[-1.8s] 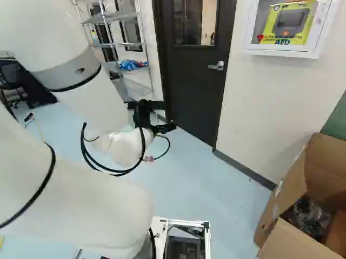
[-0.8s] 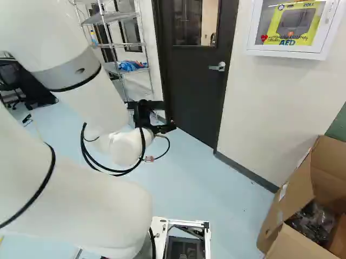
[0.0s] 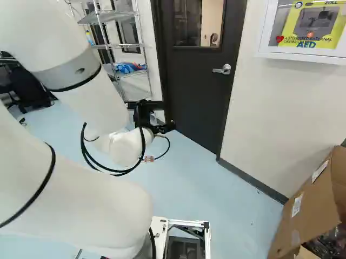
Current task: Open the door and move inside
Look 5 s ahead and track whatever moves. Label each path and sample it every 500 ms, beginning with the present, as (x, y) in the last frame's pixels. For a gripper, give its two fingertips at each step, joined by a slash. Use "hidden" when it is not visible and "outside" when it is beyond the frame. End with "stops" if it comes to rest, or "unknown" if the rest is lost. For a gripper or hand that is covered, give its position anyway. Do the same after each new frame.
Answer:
black door with window and silver handle: (196, 67) (193, 69) (186, 71) (177, 73) (168, 75) (157, 77) (147, 79) (146, 81) stops
black robot gripper: (174, 122)/(149, 119) (174, 122)/(149, 119) (174, 122)/(149, 119) (174, 122)/(149, 119) (174, 122)/(149, 119) (174, 122)/(149, 119) (174, 122)/(149, 119) (174, 122)/(149, 119) (174, 120)/(150, 117) (174, 113)/(150, 110) (174, 105)/(151, 102)

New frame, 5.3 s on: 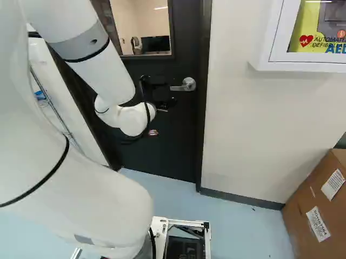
black robot gripper: (175, 99)/(151, 97) (174, 94)/(150, 91) (174, 86)/(150, 84) (174, 81)/(151, 79) (175, 82)/(152, 80) (175, 86)/(152, 84) (175, 93)/(154, 90) (175, 98)/(154, 95) (176, 101)/(154, 98) (175, 100)/(153, 97) (174, 98)/(152, 96)

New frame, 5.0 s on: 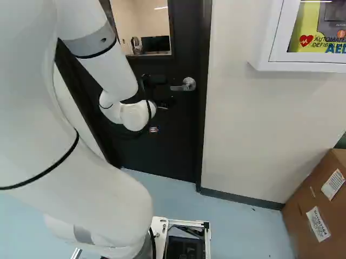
black robot gripper: (174, 99)/(152, 96) (174, 92)/(151, 90) (174, 87)/(150, 84) (176, 81)/(152, 79) (180, 81)/(156, 79) (181, 86)/(158, 83) (181, 91)/(159, 89) (183, 96)/(161, 92) (188, 97)/(167, 92) (192, 99)/(172, 92) (192, 97)/(173, 90)

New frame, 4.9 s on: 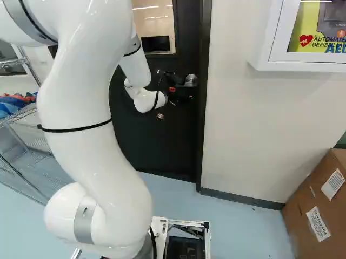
black door with window and silver handle: (145, 81) (145, 80) (145, 79) (145, 78) (145, 78) (145, 78) (145, 76) (143, 75) stops
black robot gripper: (192, 98)/(173, 91) (189, 95)/(171, 88) (185, 92)/(168, 86) (181, 91)/(164, 85) (171, 89)/(153, 86) (160, 87)/(144, 85) (157, 86)/(140, 84) (155, 86)/(139, 84) (155, 87)/(138, 85) (155, 89)/(137, 87) (155, 90)/(136, 89)

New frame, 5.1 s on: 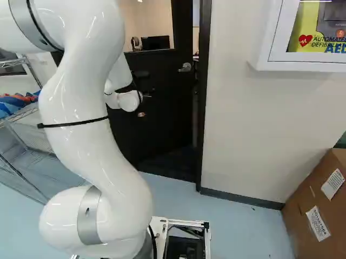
black robot gripper: (155, 90)/(136, 89) (154, 92)/(134, 91) (156, 94)/(135, 94) (161, 97)/(139, 96) (167, 99)/(144, 98) (175, 102)/(151, 100) (178, 104)/(154, 101) stops

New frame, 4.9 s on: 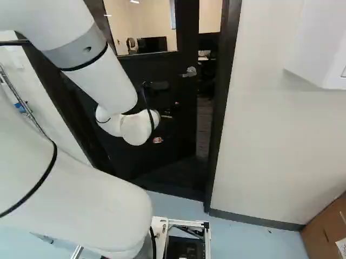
black robot gripper: (178, 104)/(154, 101) (178, 104)/(154, 101) (178, 104)/(154, 101) (178, 104)/(154, 101) (178, 104)/(154, 101) (178, 104)/(154, 101) (179, 104)/(155, 100) (181, 105)/(159, 99) (181, 105)/(159, 97) (179, 104)/(158, 96) (174, 101)/(153, 94)

